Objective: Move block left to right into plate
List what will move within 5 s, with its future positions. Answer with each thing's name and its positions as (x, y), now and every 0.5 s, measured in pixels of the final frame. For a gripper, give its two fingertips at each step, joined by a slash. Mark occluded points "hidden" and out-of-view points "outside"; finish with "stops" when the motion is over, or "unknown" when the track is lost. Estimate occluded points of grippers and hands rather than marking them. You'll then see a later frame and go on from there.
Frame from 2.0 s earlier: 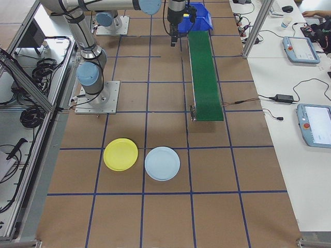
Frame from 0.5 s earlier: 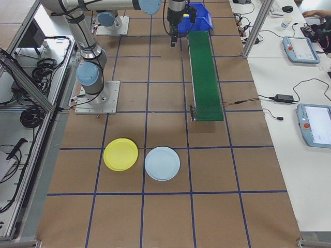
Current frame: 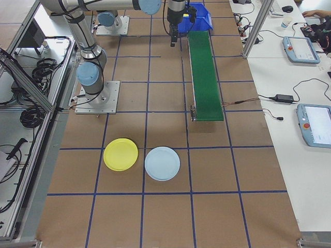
yellow block: (186, 17) (186, 17) (186, 17) (186, 17) (186, 17) (186, 17) (186, 17) (186, 16) (188, 10) (189, 5) (191, 8)
robot's left gripper: outside outside outside outside/(180, 3) (186, 2)/(184, 9) (186, 9)/(184, 16) (186, 15)/(184, 21) (187, 18)/(186, 22) (188, 14)/(187, 17) outside/(188, 3) (191, 5)/(190, 9)

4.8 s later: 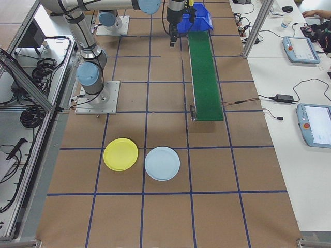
yellow block: (190, 2) (193, 15) (196, 27) (199, 33) (199, 37) (200, 40) (200, 43) (201, 46) (201, 49) (202, 51) (202, 55)
robot's left gripper: (190, 1)/(189, 5) (194, 15)/(194, 19) (197, 24)/(197, 28) (199, 23)/(198, 30) (200, 11)/(200, 19) outside/(199, 7) (198, 6)/(196, 14) (197, 9)/(194, 16) (196, 12)/(194, 18) stops

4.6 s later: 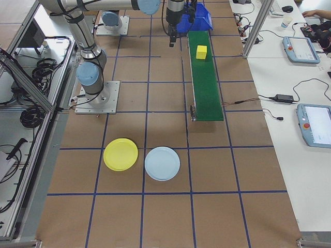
yellow block: (202, 52) (202, 56) (203, 60) (203, 63) (204, 67) (204, 70) (204, 74) (205, 79) (205, 82) (207, 85) (208, 89)
robot's left gripper: (196, 12)/(194, 17) (196, 13)/(193, 18) (197, 13)/(195, 18) (198, 13)/(195, 18) (199, 14)/(197, 18) (199, 16)/(197, 20) (198, 18)/(196, 22) (198, 18)/(196, 22) (198, 16)/(196, 20) (197, 17)/(195, 21) (196, 19)/(194, 22)
robot's right gripper: (170, 36)/(172, 46) (170, 36)/(172, 46) (172, 36)/(173, 47) (176, 46)/(176, 58) (175, 49)/(175, 60) (178, 48)/(178, 60) (195, 62)/(196, 74) (206, 69)/(207, 81) (207, 71)/(207, 84) (206, 76)/(206, 88) (205, 87)/(205, 89)

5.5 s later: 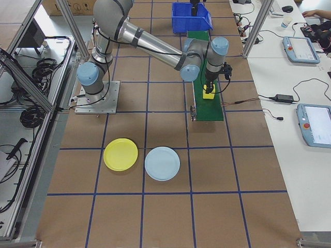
yellow block: (209, 92) (186, 112) (163, 132) (143, 147) (133, 151) (123, 155) (118, 157) stops
purple block: hidden hidden hidden (199, 7) (198, 15) (196, 23) hidden hidden hidden hidden hidden
robot's left gripper: (196, 19)/(195, 22) (198, 17)/(196, 20) (199, 6)/(197, 9) outside/(197, 2) (198, 9)/(195, 12) (199, 19)/(195, 22) (199, 20)/(196, 24) (196, 9)/(192, 13) outside outside outside
robot's right gripper: (207, 89)/(207, 91) (190, 100)/(191, 102) (163, 123)/(162, 125) (133, 146)/(133, 149) (123, 140)/(117, 156) (124, 141)/(118, 158) (148, 130)/(144, 146) (172, 102)/(171, 116) (184, 82)/(184, 96) (186, 69)/(190, 81) (187, 68)/(191, 81)

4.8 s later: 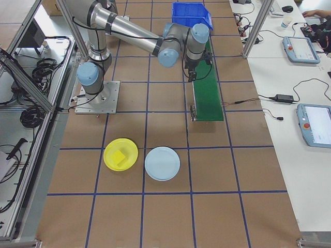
purple block: hidden hidden hidden (196, 55) (196, 57) (196, 61) (197, 65) (197, 68) (198, 71) (198, 74) (198, 77)
robot's right gripper: (187, 69)/(190, 81) (188, 68)/(192, 80) (192, 69)/(195, 81) (196, 67)/(197, 80) (196, 66)/(197, 80) (195, 66)/(197, 79) (195, 65)/(197, 78) (197, 65)/(198, 78) (198, 64)/(200, 78) (197, 65)/(198, 78) (197, 67)/(198, 80)

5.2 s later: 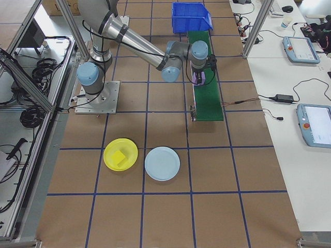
purple block: (199, 79) (200, 82) (189, 99) (178, 118) (168, 135) (165, 148) (161, 160) (160, 167) stops
robot's right gripper: (197, 69)/(199, 82) (199, 77)/(200, 85) (200, 86)/(200, 90) (192, 103)/(191, 107) (160, 134)/(158, 137) (155, 149)/(151, 161) (165, 148)/(161, 164) (167, 136)/(164, 153) (173, 87)/(170, 100) (174, 43)/(172, 53) (167, 25)/(166, 36)

